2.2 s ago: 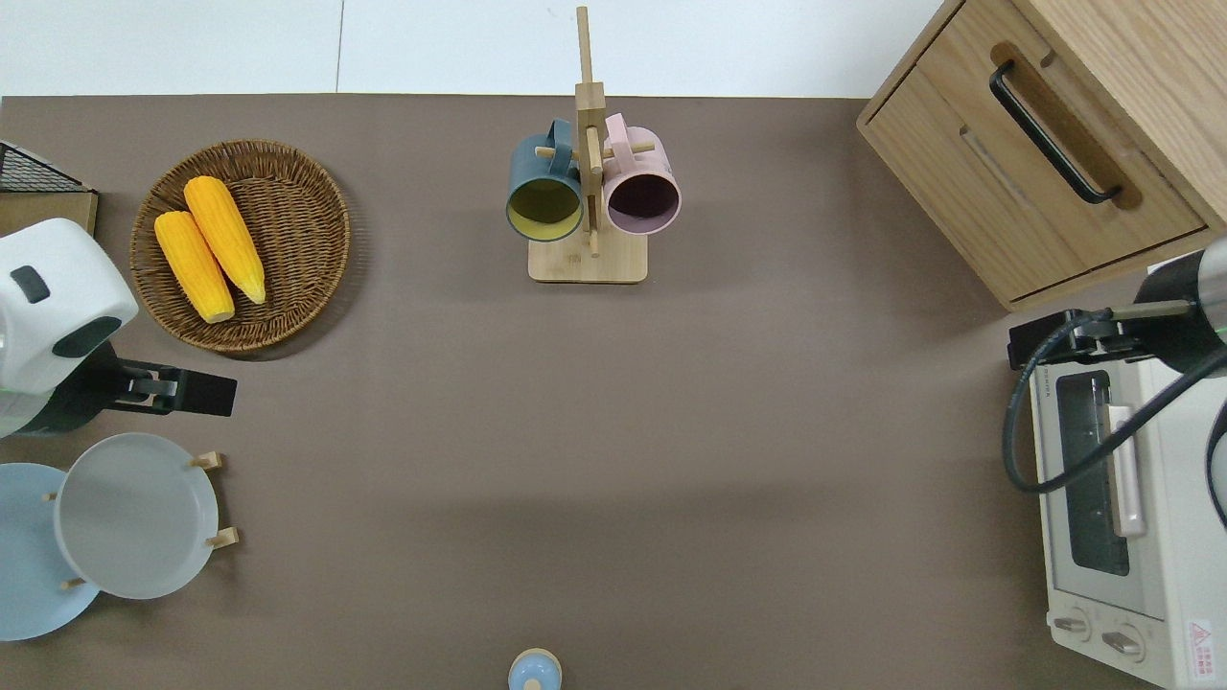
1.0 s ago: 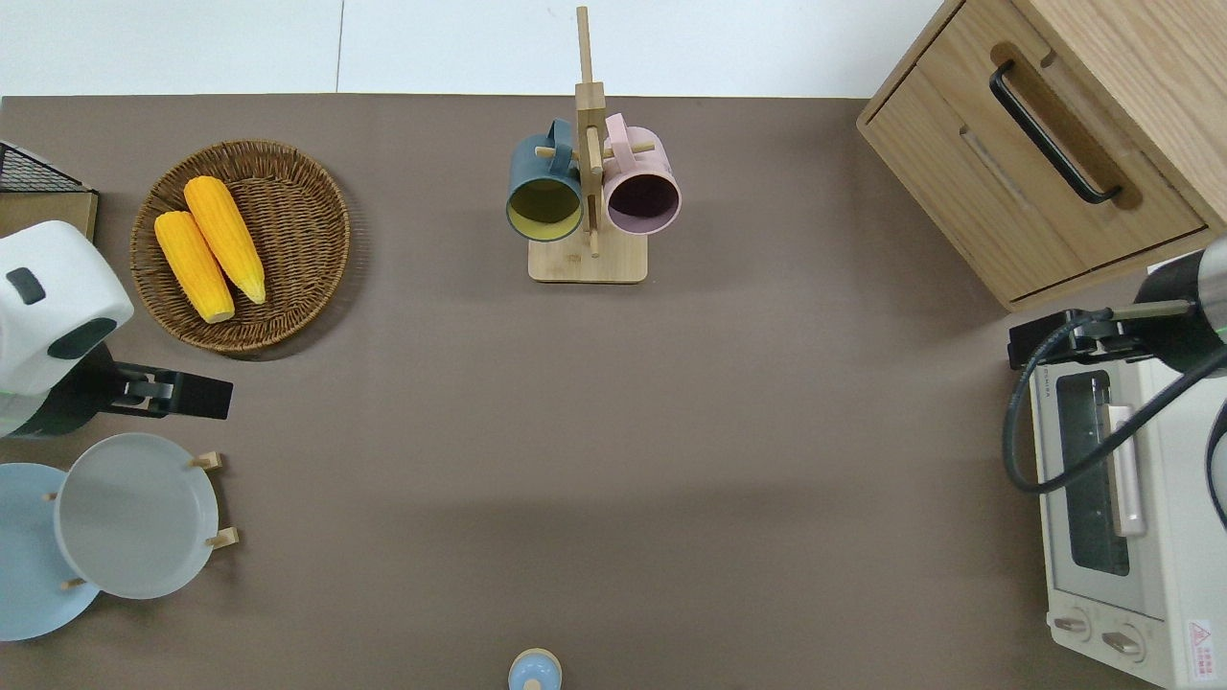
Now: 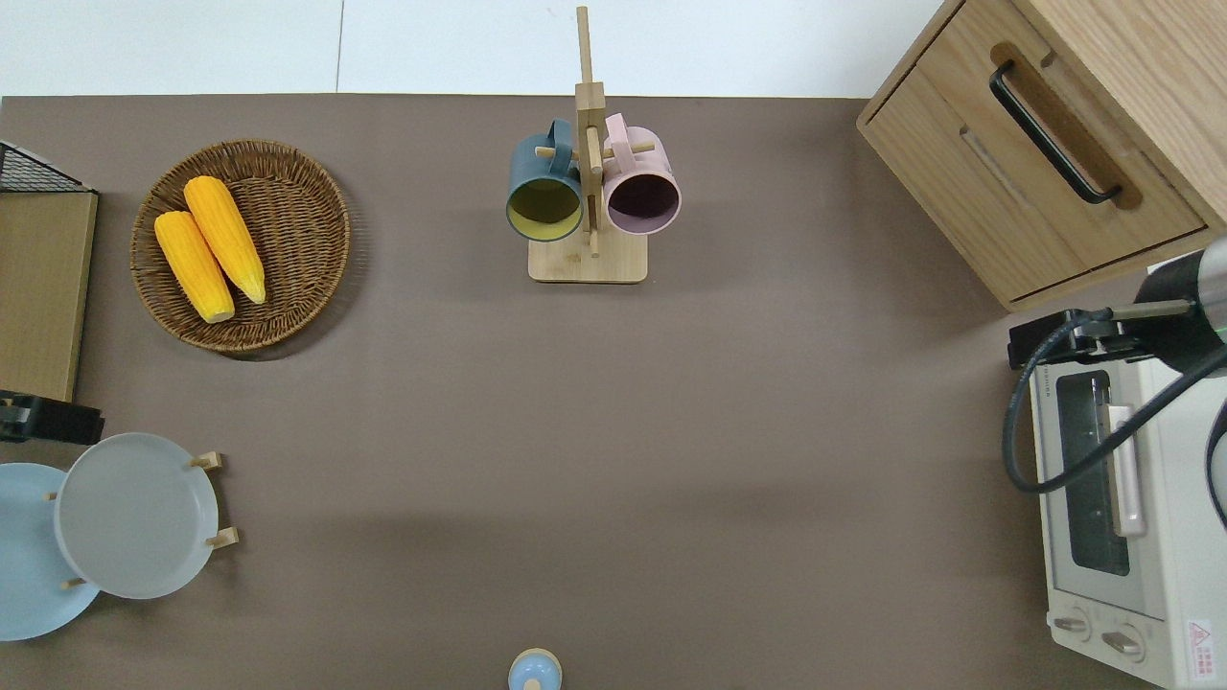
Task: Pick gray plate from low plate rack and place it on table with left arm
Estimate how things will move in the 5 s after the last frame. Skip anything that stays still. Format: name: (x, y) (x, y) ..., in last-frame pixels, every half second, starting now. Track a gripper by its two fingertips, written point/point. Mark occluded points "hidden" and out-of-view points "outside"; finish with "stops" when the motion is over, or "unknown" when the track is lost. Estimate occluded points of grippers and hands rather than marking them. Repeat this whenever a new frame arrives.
gray plate: (136, 516) (136, 516) (136, 516) (136, 516) (136, 516) (136, 516) (137, 516) (138, 516) (117, 522) (86, 532) (79, 547)
robot's left gripper: (95, 432)/outside (20, 457)/outside (50, 470)/outside (82, 488)/outside (118, 494)/(32, 487) (130, 502)/(47, 496) (130, 503)/(62, 498) (108, 501)/(97, 500) (108, 500)/(98, 499) (75, 508)/(65, 507) (22, 523)/(10, 523)

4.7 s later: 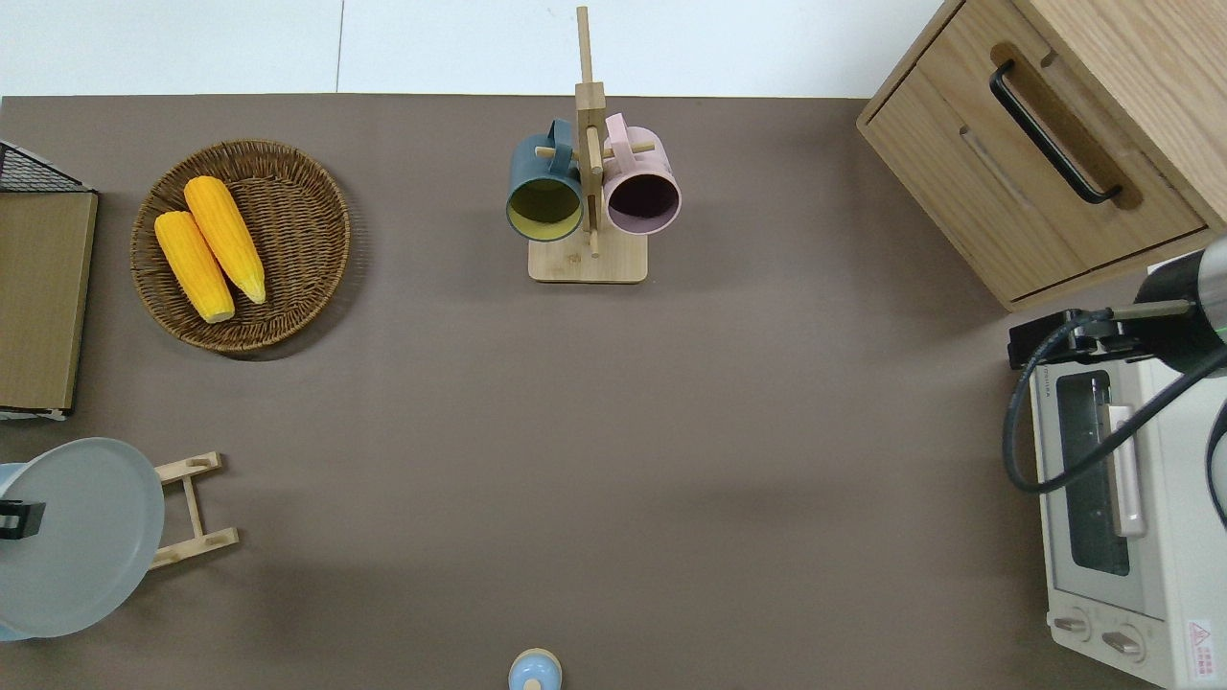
gray plate: (71, 537) (86, 556) (112, 573) (194, 569) (243, 564) (269, 557) (298, 551) (325, 550) (353, 548) (357, 545) (367, 546)
robot's left gripper: (38, 515)/(28, 514) (31, 533)/(19, 532) (80, 547)/(69, 547) (160, 541)/(151, 541) (206, 537)/(199, 538) (233, 534)/(227, 534) (267, 531)/(262, 531) (296, 529)/(290, 529) (325, 529)/(320, 528) (326, 525)/(321, 524) (344, 526)/(305, 519)

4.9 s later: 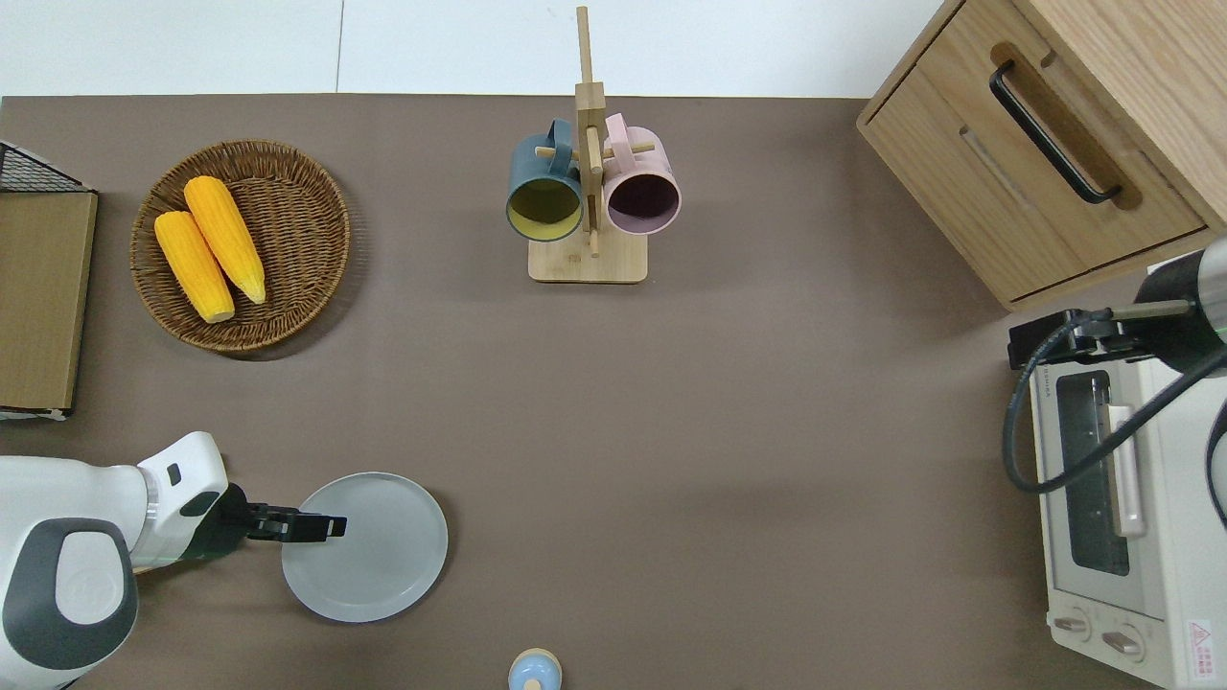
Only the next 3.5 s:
robot's left gripper: (343, 527)/(310, 521) (339, 514)/(288, 504) (304, 484)/(245, 473) (242, 453)/(166, 447) (210, 438)/(116, 437) (210, 439)/(111, 436) (208, 437)/(108, 434) (223, 436)/(122, 429)

